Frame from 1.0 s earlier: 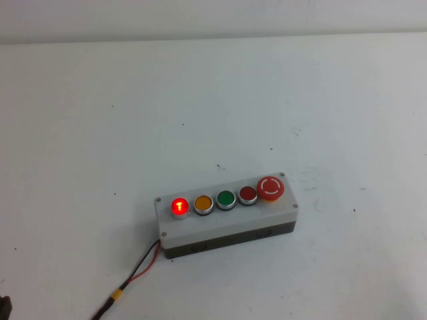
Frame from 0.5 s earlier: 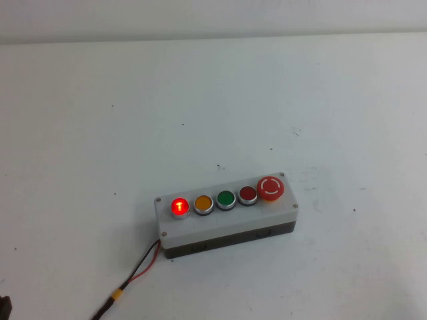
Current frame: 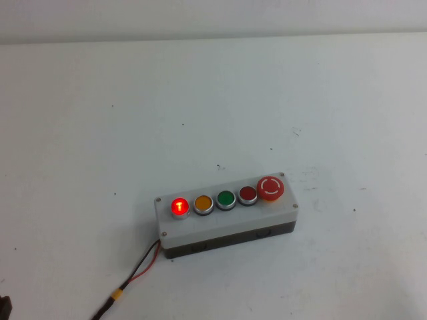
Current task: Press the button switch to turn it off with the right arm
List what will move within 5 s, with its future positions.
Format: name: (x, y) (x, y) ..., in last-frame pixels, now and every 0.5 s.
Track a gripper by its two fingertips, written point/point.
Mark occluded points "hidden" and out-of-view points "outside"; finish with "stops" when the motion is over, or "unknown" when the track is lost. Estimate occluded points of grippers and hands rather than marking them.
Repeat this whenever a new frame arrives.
robot's right gripper: outside outside outside (406, 217)/(406, 217) (239, 200)/(239, 200) (175, 196)/(175, 196) (179, 198)/(179, 198) (178, 204)/(178, 204) (179, 192)/(179, 192) (233, 127)/(233, 127) (311, 153)/(311, 153)

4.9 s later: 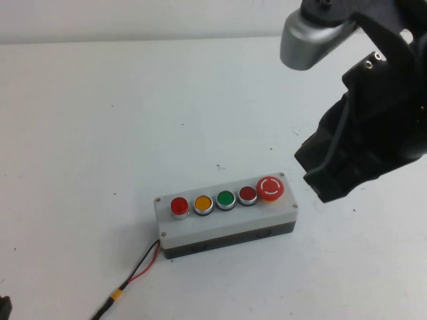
robot's right gripper: (306, 155)/(306, 155) (348, 174)/(348, 174) outside outside outside stops

